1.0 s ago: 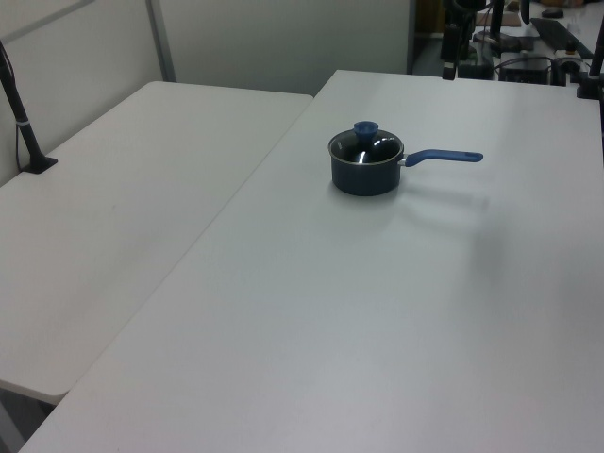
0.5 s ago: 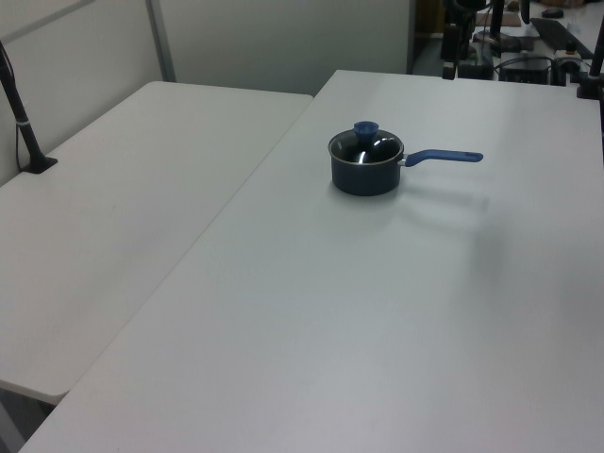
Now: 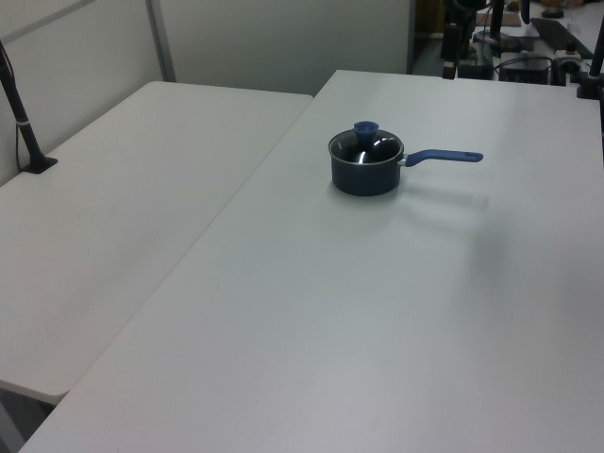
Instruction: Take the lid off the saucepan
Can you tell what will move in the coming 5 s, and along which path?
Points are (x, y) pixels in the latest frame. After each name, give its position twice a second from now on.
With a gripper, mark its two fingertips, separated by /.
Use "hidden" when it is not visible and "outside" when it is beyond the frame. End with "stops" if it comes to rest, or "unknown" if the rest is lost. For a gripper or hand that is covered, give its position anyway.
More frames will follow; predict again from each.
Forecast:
glass lid with blue knob: (366, 144) (366, 144) (366, 144) (366, 144) (366, 144) (366, 144) (366, 145) (364, 145) (362, 143) (358, 147) (346, 166)
gripper: (461, 60)/(449, 79) (461, 60)/(449, 78) (460, 59)/(452, 78) (426, 69)/(417, 87) (387, 98)/(363, 113) (373, 116)/(351, 129) (366, 129)/(347, 141) (358, 135)/(353, 138) (358, 135)/(353, 138) (360, 120)/(357, 122) (364, 120)/(364, 120)

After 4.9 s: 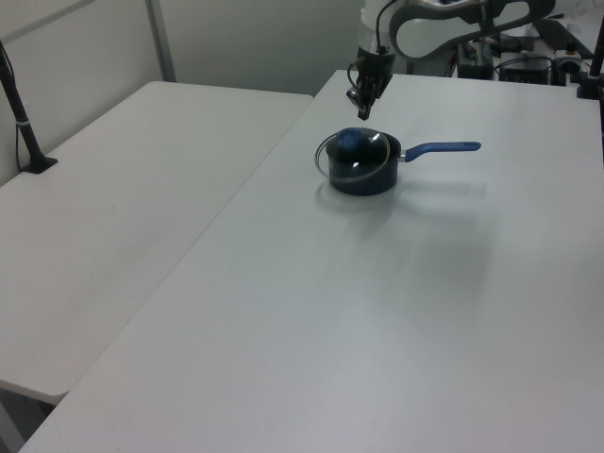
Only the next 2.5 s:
glass lid with blue knob: (352, 154) (320, 214) stops
gripper: (363, 119)/(363, 119) (369, 120)/(360, 127) (379, 114)/(355, 131) (400, 105)/(375, 124) (435, 64)/(409, 82) (450, 59)/(432, 78)

